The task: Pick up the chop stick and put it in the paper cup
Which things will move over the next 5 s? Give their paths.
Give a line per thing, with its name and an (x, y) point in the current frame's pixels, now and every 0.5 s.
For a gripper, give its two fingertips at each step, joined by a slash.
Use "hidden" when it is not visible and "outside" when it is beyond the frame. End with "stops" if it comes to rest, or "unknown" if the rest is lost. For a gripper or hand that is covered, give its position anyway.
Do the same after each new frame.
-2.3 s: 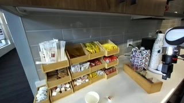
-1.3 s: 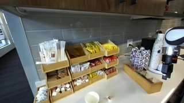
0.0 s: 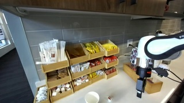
gripper: (142, 92)/(139, 97) (142, 92)/(139, 97) (142, 93)/(139, 98) (130, 94)/(124, 100) (128, 95)/(121, 101) outside outside outside outside outside outside

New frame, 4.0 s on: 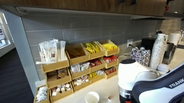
wooden chopstick: hidden hidden hidden hidden hidden hidden hidden (106, 102) (95, 95) (90, 91) (87, 89)
gripper: outside outside outside outside outside outside outside (105, 101)/(105, 102) (93, 92)/(93, 93) (87, 87)/(87, 88) (85, 85)/(85, 86)

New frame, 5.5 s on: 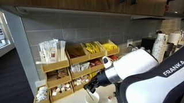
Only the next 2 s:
wooden chopstick: (87, 91) (88, 96) (89, 100) stops
gripper: (85, 87)/(84, 88) (85, 91)/(85, 92) (89, 89)/(86, 95) (95, 83)/(90, 94) (105, 78)/(102, 89)

